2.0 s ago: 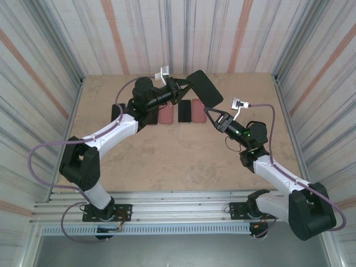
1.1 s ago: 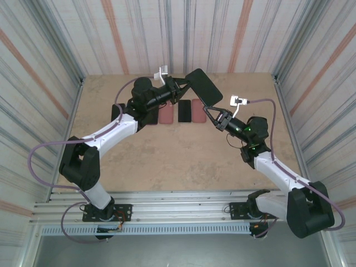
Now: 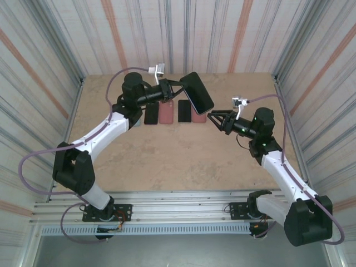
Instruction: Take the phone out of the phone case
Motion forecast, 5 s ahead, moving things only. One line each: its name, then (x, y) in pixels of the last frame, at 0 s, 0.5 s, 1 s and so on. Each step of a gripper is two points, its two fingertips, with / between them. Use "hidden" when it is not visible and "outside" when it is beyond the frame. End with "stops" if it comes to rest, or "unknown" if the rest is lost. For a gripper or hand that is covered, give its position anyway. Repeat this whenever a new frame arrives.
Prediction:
black smartphone: (197, 93) (190, 101) (183, 109) (178, 114) (177, 114) (176, 114) (176, 115) (178, 116) (181, 109) (182, 97) (186, 93)
black phone case: (197, 93) (190, 101) (183, 109) (178, 114) (177, 114) (176, 114) (176, 115) (178, 116) (181, 109) (182, 97) (186, 93)
robot's left gripper: (186, 86)/(186, 85) (177, 96)/(177, 97) (172, 103)/(172, 104) (172, 104)/(172, 106) (171, 104)/(171, 105) (171, 104)/(170, 105) (170, 105)/(170, 106) (172, 105)/(172, 106) (174, 98)/(174, 98) (173, 87)/(173, 86) (176, 85)/(176, 84)
robot's right gripper: (208, 115)/(212, 112) (195, 127)/(198, 121) (187, 133)/(187, 129) (186, 134)/(186, 132) (184, 133)/(184, 131) (184, 131)/(184, 129) (184, 128)/(185, 126) (182, 126)/(183, 122) (186, 121)/(188, 116) (190, 111)/(192, 109) (194, 102)/(195, 102)

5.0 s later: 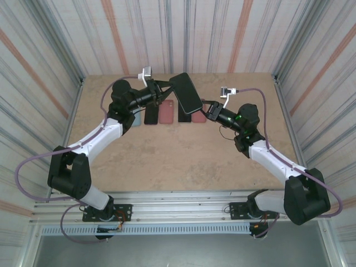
robot's left gripper: (176, 85)/(176, 84) (176, 88)/(176, 85) (176, 96)/(177, 85) (181, 108)/(182, 98) (188, 111)/(190, 102) (190, 108)/(192, 100) (192, 106)/(192, 98) (190, 104)/(190, 96) (191, 102)/(190, 98) stops

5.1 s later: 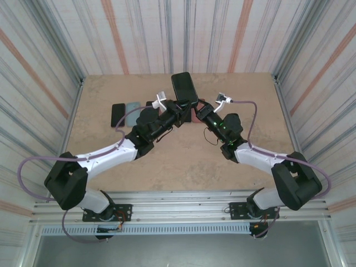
black smartphone: (185, 90) (187, 90) (194, 91) (205, 97) (212, 104) (217, 107) (219, 106) (219, 107) (218, 108) stops
black phone case: (185, 90) (187, 90) (190, 89) (200, 90) (231, 92) (242, 97) (240, 102) (239, 104) (238, 104) (236, 105) (235, 107)
robot's left gripper: (192, 101)/(192, 100) (194, 101)/(194, 99) (204, 104)/(204, 103) (208, 107)/(208, 106) (215, 115)/(215, 114) (220, 115)/(221, 114) (222, 114)/(222, 113) (222, 115)/(223, 114) (220, 117)/(222, 113) (217, 122)/(222, 114) (215, 124)/(222, 115)
robot's right gripper: (193, 98)/(193, 98) (193, 99)/(193, 99) (194, 96)/(194, 97) (206, 96)/(206, 96) (238, 97)/(239, 98) (247, 102)/(247, 102) (245, 107)/(245, 107) (244, 108)/(244, 108) (243, 109)/(243, 110) (242, 110)/(242, 110) (241, 114)/(242, 115)

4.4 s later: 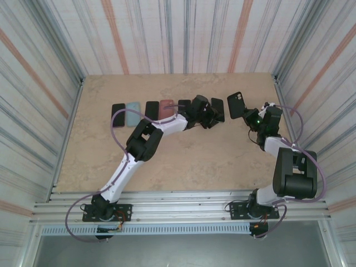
robot's left gripper: (217, 121)/(222, 114) (215, 123)/(222, 114) (215, 121)/(222, 112) (216, 116)/(223, 107) (214, 114)/(221, 105) (214, 114)/(221, 105) (213, 112)/(220, 104) (210, 109)/(219, 100) (178, 101)/(192, 100) (128, 120)/(146, 121) (112, 124)/(131, 124)
robot's right gripper: (242, 110)/(242, 110) (242, 113)/(242, 113) (240, 113)/(240, 113) (237, 111)/(238, 113) (236, 116)/(237, 117) (236, 113)/(239, 116) (235, 108)/(241, 113) (233, 109)/(241, 114) (221, 108)/(237, 109) (234, 124)/(251, 125) (236, 122)/(253, 124)

